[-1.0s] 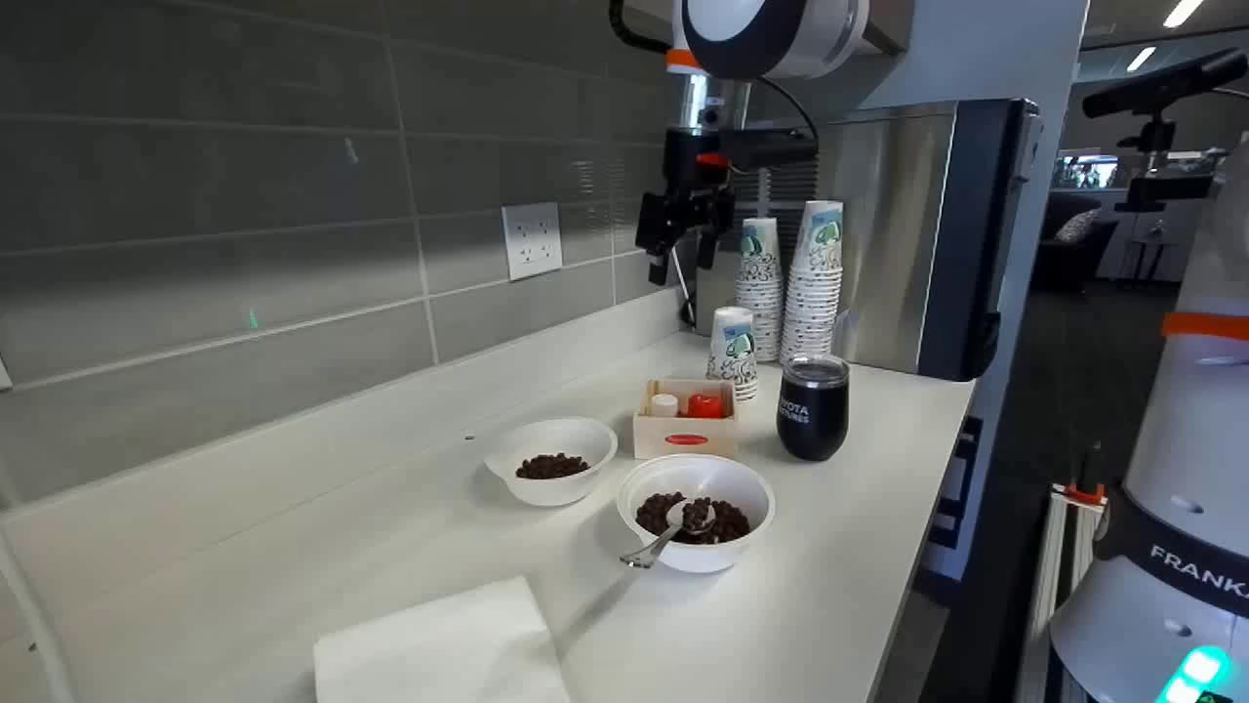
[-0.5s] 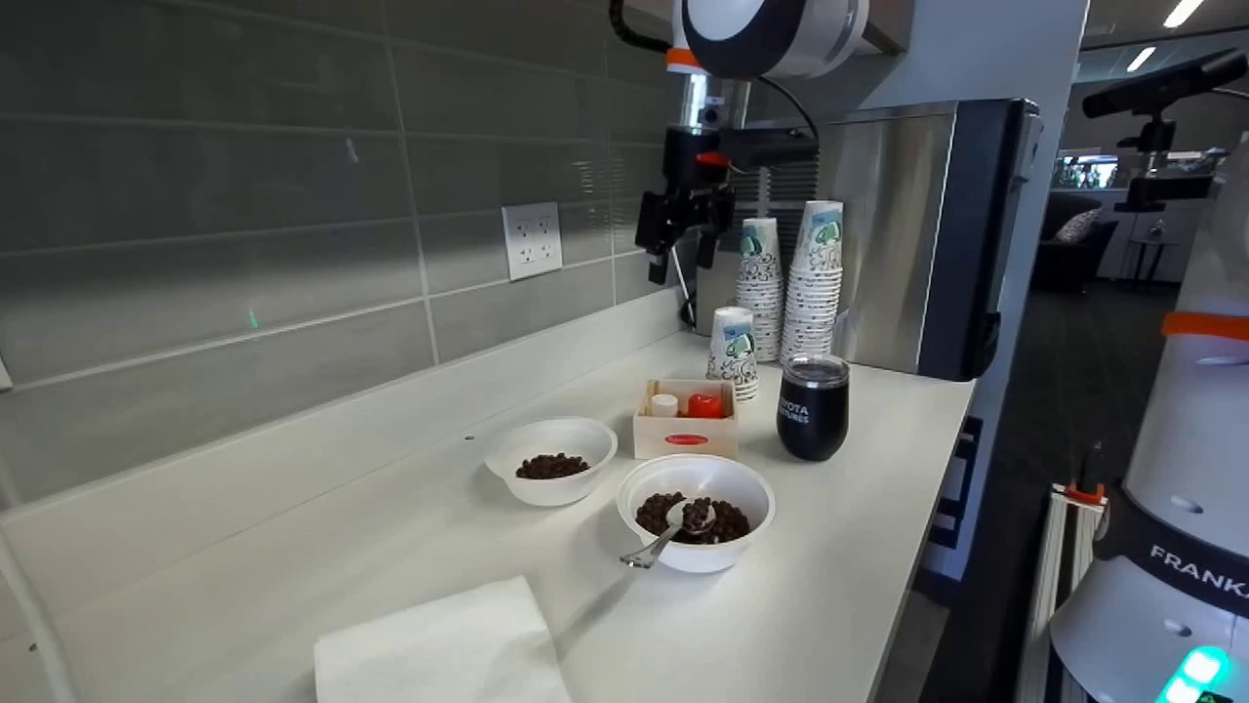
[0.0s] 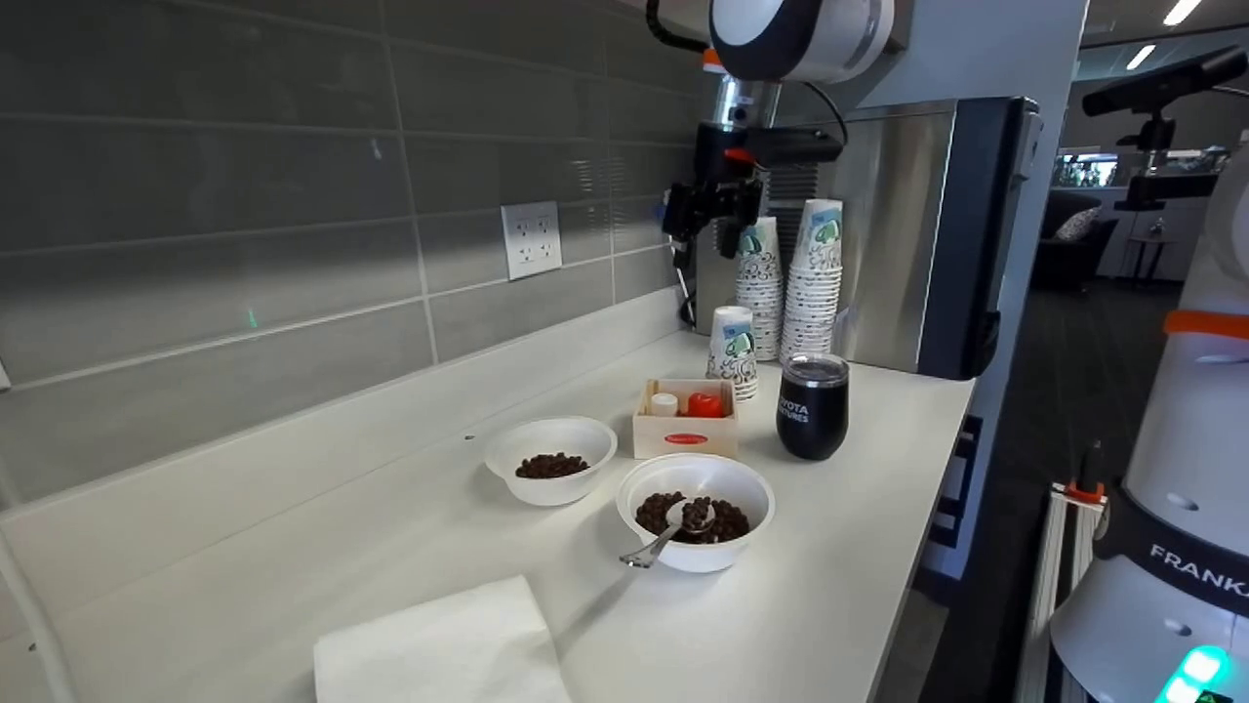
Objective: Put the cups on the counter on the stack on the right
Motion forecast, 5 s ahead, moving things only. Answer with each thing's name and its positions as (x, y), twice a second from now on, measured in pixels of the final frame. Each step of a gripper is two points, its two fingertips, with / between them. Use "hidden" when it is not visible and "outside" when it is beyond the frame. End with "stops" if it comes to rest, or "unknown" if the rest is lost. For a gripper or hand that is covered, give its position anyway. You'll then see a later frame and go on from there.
short stack of patterned paper cups: (732, 357) (732, 357) (732, 357) (732, 357) (732, 357) (732, 357) (732, 357) (732, 357) (737, 346) (757, 326) (794, 276)
gripper: (725, 258)/(683, 269) (755, 255)/(713, 256) (754, 279)/(711, 280) (750, 300)/(708, 303) (747, 319)/(704, 325) (759, 329)/(716, 337) (754, 327)/(711, 335) (746, 335)/(713, 342) (749, 325)/(717, 334) (770, 304)/(735, 312) (820, 282)/(777, 286)

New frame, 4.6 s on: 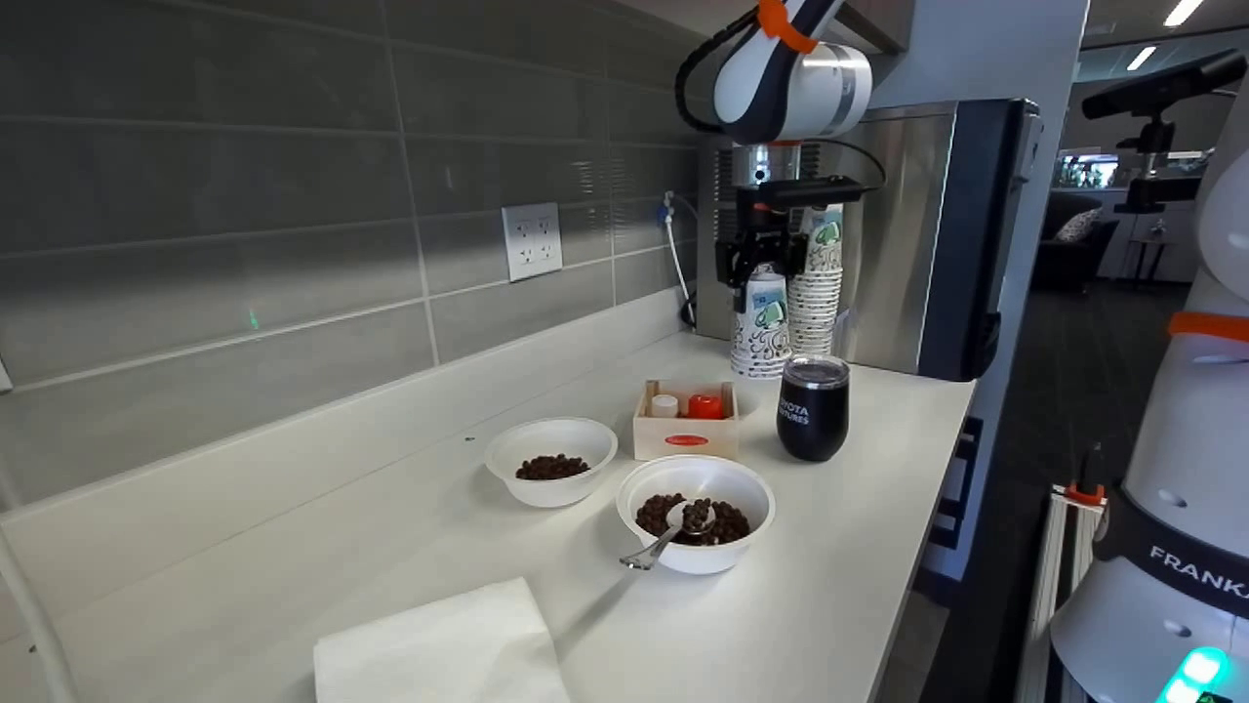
short stack of patterned paper cups: (761, 322) (802, 265) (843, 207) (854, 170) (844, 161) (831, 169) (824, 177) (830, 177) (838, 175) (831, 174) (827, 179)
gripper: (777, 303)/(741, 311) (831, 270)/(786, 273) (875, 193)/(825, 190) (888, 151)/(840, 145) (877, 144)/(833, 136) (861, 159)/(819, 150) (852, 167)/(813, 154) (865, 172)/(825, 157) (871, 167)/(830, 153) (862, 162)/(822, 149) (861, 166)/(815, 153)

